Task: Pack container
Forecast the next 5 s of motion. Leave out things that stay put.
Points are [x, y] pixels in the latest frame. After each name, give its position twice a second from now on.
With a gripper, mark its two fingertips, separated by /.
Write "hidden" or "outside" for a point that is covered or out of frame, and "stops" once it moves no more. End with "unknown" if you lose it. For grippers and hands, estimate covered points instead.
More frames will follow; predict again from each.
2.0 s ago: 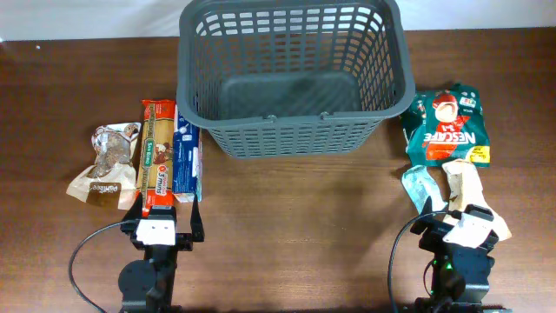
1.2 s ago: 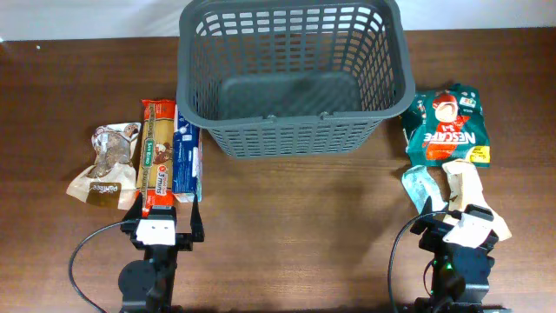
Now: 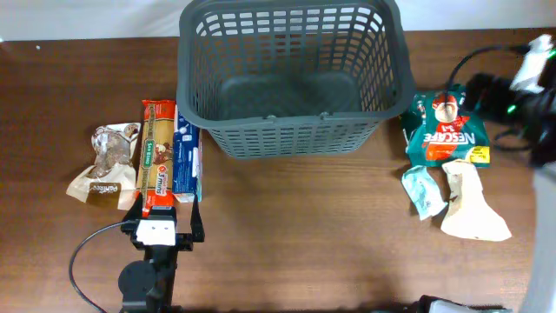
green Nescafe coffee bag: [446, 126] [446, 126] [446, 127] [450, 122] [459, 106] [478, 54] [403, 67] [328, 80] [311, 97] stops
robot's right gripper: [472, 84]/[525, 98] [464, 96]/[504, 112] [412, 121]/[451, 121] [422, 124]/[454, 120] [442, 118]/[444, 118] [474, 34]/[475, 34] [380, 9]/[381, 9] [313, 64]/[314, 64] [312, 108]/[323, 100] [451, 9]/outside [503, 113]/[554, 122]

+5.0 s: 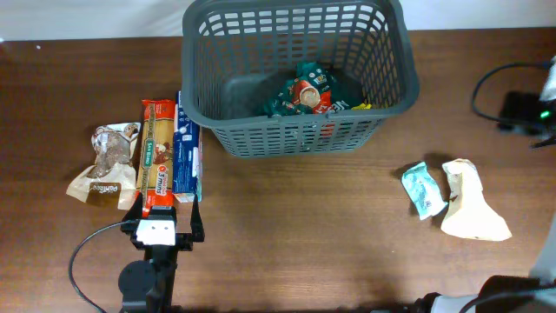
plain beige pouch: [472, 203] [471, 204] [470, 189] [503, 101] [391, 81] [315, 76] [307, 89] stops
small light teal packet: [423, 190] [423, 190] [421, 189] [417, 185] [417, 184] [417, 184] [417, 184] [417, 184] [417, 184] [432, 158] [411, 95]
robot's right gripper: [503, 113]/[554, 122] [442, 191]/[484, 198] [455, 200]/[456, 201] [495, 80]/[496, 80] [353, 13]/[354, 13] [298, 85]/[302, 81] [373, 18]/outside [477, 104]/[516, 114] [409, 180]/[444, 180] [423, 186]/[424, 186] [484, 39]/[485, 39]

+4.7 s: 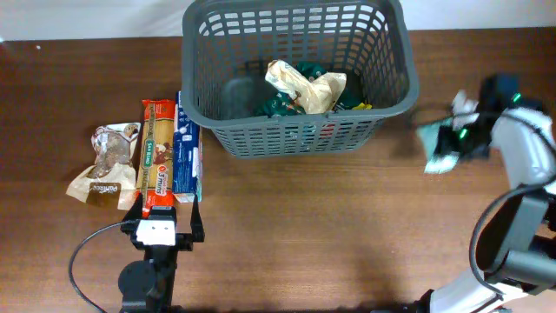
small light teal packet: [439, 146] [387, 50] [344, 36] [305, 64] stops
blue rectangular pack: [188, 148] [188, 148] [188, 148] [188, 148] [188, 148] [188, 148] [188, 148] [188, 148] [188, 148] [188, 148] [188, 127]
robot's left gripper: [146, 195]/[193, 196] [146, 195]/[193, 196] [146, 195]/[193, 196] [146, 195]/[193, 196] [146, 195]/[193, 196] [145, 195]/[193, 195] [118, 194]/[167, 182] [89, 87]/[137, 73] [134, 116]/[170, 107] [181, 141]/[208, 137] [193, 130]/[197, 129]
robot's right gripper: [440, 150]/[441, 150] outside [308, 58]/[308, 58] [301, 72]/[322, 61] outside [482, 89]/[523, 110] [453, 130]/[489, 152] stops

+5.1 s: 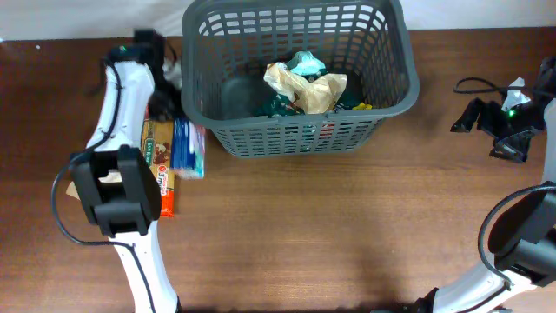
blue rectangular pack: [188, 123] [151, 50] [198, 35] [291, 35] [285, 59] [278, 83] [275, 97] stops
orange spaghetti packet: [156, 158] [156, 158] [156, 158] [156, 158] [156, 158] [156, 158] [156, 158] [158, 158] [148, 132] [111, 58] [243, 40]
robot's left gripper: [191, 117]/[195, 116] [147, 34]/[154, 33] outside [278, 42]/[281, 49] [265, 37]/[282, 82] [79, 5]/[139, 44] [114, 141]/[151, 141] [140, 146]/[175, 146] [160, 146]/[162, 146] [104, 33]/[107, 33] [245, 2]/[247, 5]

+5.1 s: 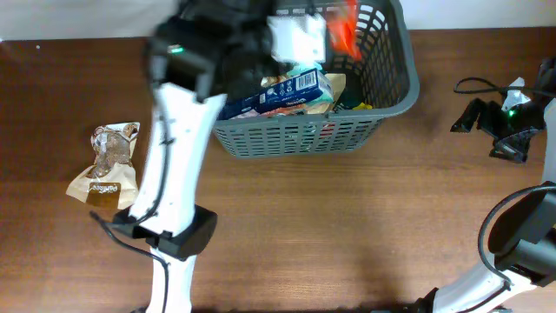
orange spaghetti packet: [282, 37] [277, 56] [275, 66] stops
brown and cream printed pouch: [108, 167] [108, 167] [108, 167] [108, 167] [105, 154] [93, 105] [80, 56] [208, 28] [263, 54] [255, 71] [249, 72]
robot's left gripper: [290, 33]/[290, 36] [286, 35]/[290, 66] outside/[204, 19] [64, 113]/[102, 115] [99, 159]/[135, 156] [120, 165]/[122, 165] [79, 74]/[79, 74] outside [280, 57]/[281, 64] outside/[266, 29] outside/[136, 3]

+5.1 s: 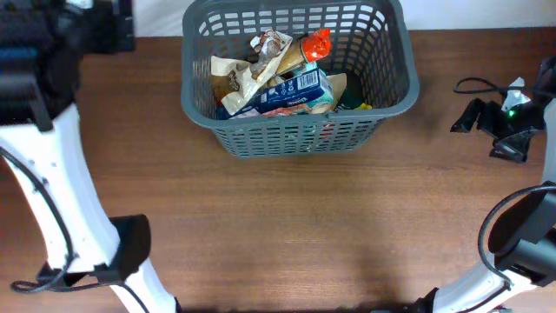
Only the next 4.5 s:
robot's left gripper: [51, 6]/[120, 10] [36, 60]/[93, 50] [39, 62]/[95, 52] [38, 63]/[95, 52] [39, 63]/[95, 52] [39, 63]/[95, 52] [39, 63]/[95, 52] [58, 103]/[115, 94] [89, 136]/[149, 131] [130, 194]/[179, 189]
robot's right gripper: [453, 130]/[488, 152] [452, 129]/[488, 152] [457, 111]/[501, 129] [473, 86]/[540, 87] [411, 182]/[463, 179] [396, 194]/[442, 192] stops

